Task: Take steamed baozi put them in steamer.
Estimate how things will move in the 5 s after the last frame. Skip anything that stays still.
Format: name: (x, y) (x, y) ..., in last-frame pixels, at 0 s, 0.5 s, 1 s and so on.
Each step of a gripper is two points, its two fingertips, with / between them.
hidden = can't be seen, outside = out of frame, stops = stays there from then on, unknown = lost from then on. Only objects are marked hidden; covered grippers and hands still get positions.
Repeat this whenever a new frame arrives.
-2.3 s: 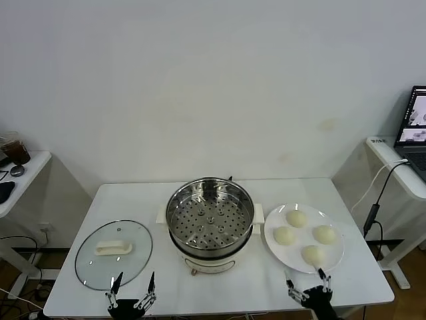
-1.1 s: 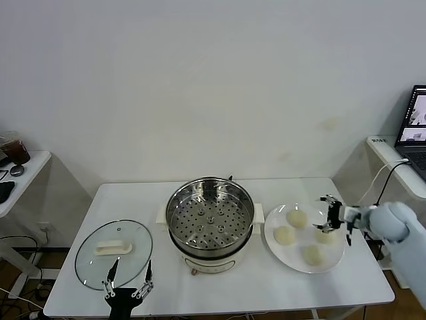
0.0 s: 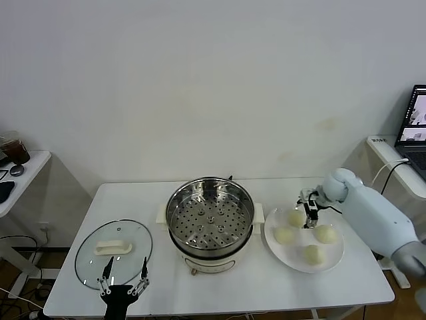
white steamed baozi: (297, 219) (297, 219) (281, 213) (254, 203) (226, 193) (214, 191) (211, 194) (209, 198) stops
robot's left gripper: (113, 257)/(145, 258) (111, 257)/(143, 258) (113, 256)/(144, 257) (112, 250)/(145, 251) (104, 249)/(137, 250) (98, 250)/(132, 251) (97, 249)/(131, 250) (97, 248)/(131, 249) (91, 245)/(125, 244) (101, 243)/(133, 244) (104, 242)/(136, 244)
robot's right gripper: (295, 209)/(300, 229) (294, 213)/(298, 226) (297, 201)/(301, 214) (264, 161)/(271, 175) (212, 182)/(225, 193) (203, 196)/(218, 202) (200, 199)/(217, 203) (193, 188)/(217, 197) (241, 174)/(258, 195) (290, 207)/(301, 232) (297, 221)/(306, 244)

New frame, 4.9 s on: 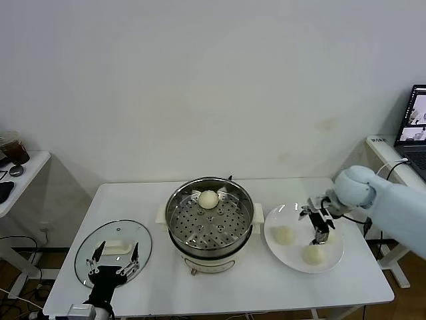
white steamed baozi: (284, 235) (284, 235) (284, 235) (285, 235) (275, 211) (263, 181) (209, 197) (190, 210) (186, 216) stops
robot's left gripper: (104, 242)/(136, 243) (102, 243)/(134, 244) (101, 243)/(133, 245) (101, 243)/(133, 245) (105, 238)/(137, 241) (104, 233)/(137, 235) (99, 230)/(132, 232) (97, 230)/(130, 231) (98, 229)/(131, 230) (102, 227)/(135, 229) (104, 230)/(136, 233)
robot's right gripper: (299, 221)/(308, 244) (286, 223)/(295, 245) (282, 224)/(289, 244) (284, 230)/(288, 241) (288, 205)/(292, 216) (251, 177)/(255, 190) (205, 195)/(208, 207) (187, 208)/(189, 220) (186, 203)/(189, 226) (233, 186)/(242, 210) (299, 212)/(310, 237)

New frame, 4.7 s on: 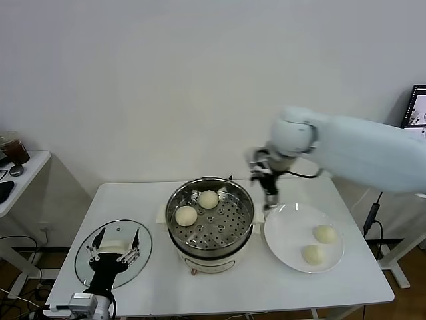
white steamed baozi: (313, 255) (313, 255) (313, 255) (313, 255) (314, 254) (314, 231) (268, 192) (233, 202) (209, 224) (207, 233) (207, 233)
robot's left gripper: (104, 228)/(137, 230) (103, 231)/(135, 234) (102, 235)/(135, 237) (100, 236)/(132, 238) (99, 235)/(132, 237) (101, 233)/(133, 236) (99, 231)/(132, 233) (93, 232)/(126, 234) stops
robot's right gripper: (262, 190)/(273, 215) (314, 225)/(325, 251) (319, 238)/(329, 263) (309, 240)/(317, 262) (311, 247)/(315, 258) (313, 227)/(317, 237) (261, 179)/(268, 190) (207, 203)/(220, 211) (203, 225)/(217, 228) (196, 232)/(221, 234) (214, 190)/(238, 203)

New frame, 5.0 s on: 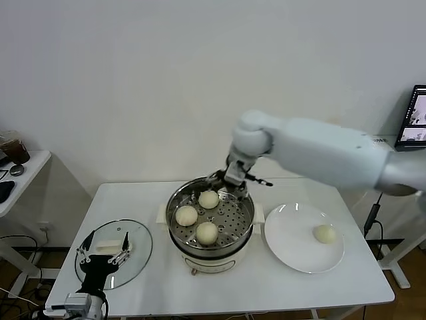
white steamed baozi: (325, 234) (325, 234) (325, 234) (325, 234) (325, 232) (325, 231) (311, 203) (259, 189) (228, 201) (228, 210) (229, 213)
robot's left gripper: (94, 231)/(126, 232) (101, 229)/(132, 232) (104, 231)/(135, 234) (102, 231)/(134, 234) (101, 231)/(133, 234) (101, 231)/(133, 233) (103, 226)/(135, 229) stops
robot's right gripper: (214, 190)/(238, 203) (284, 184)/(298, 207) (322, 208)/(330, 231) (326, 220)/(333, 242) (323, 225)/(328, 243) (325, 228)/(328, 239) (313, 200)/(315, 211) (256, 180)/(258, 194) (225, 197)/(228, 210) (229, 206)/(231, 219) (230, 199)/(233, 222)

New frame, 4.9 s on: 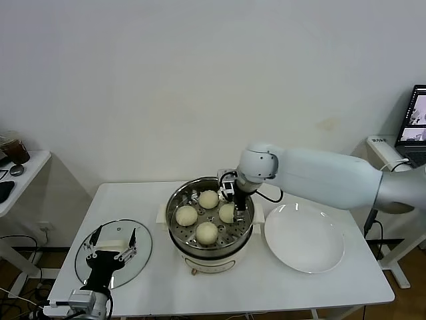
glass lid with cream handle: (114, 255) (114, 255) (114, 255) (114, 255) (114, 255) (114, 255) (114, 255) (114, 255) (113, 255) (113, 252) (132, 236)
robot's left gripper: (101, 226)/(133, 229) (101, 225)/(133, 228) (108, 225)/(140, 229) (111, 226)/(143, 231) (92, 234)/(118, 246) (104, 244)/(113, 260) (105, 237)/(109, 253) (109, 227)/(111, 243) (111, 230)/(113, 237) (107, 230)/(107, 232) (86, 209)/(88, 211)
robot's right gripper: (229, 201)/(233, 223) (227, 191)/(226, 217) (239, 178)/(227, 202) (299, 181)/(272, 195) (362, 219)/(330, 222) (375, 242)/(342, 243) (374, 253)/(341, 253) (371, 256)/(339, 257) (368, 257)/(336, 259) (360, 256)/(328, 260) (345, 253)/(315, 259)

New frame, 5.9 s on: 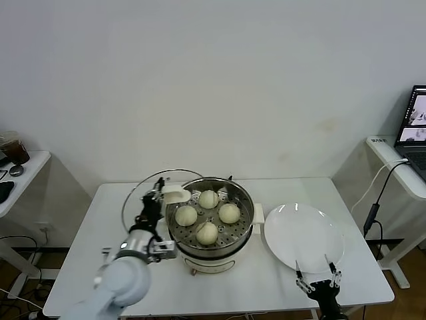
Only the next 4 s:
glass lid with cream handle: (167, 207) (196, 207) (202, 209) (207, 211) stops
robot's left gripper: (157, 179)/(158, 182) (190, 178)/(190, 181) (202, 182)/(202, 185) (206, 185)/(207, 187) (209, 186)/(209, 189) (205, 185)/(207, 196) (177, 205)/(195, 225) (125, 241)/(158, 247) (109, 270)/(141, 271)
robot's right gripper: (328, 254)/(300, 260) (331, 255)/(302, 260) (331, 255)/(303, 260) (330, 256)/(302, 261) (329, 257)/(300, 262) (328, 258)/(299, 263) (325, 257)/(297, 263) (319, 257)/(290, 263) (308, 258)/(281, 264)

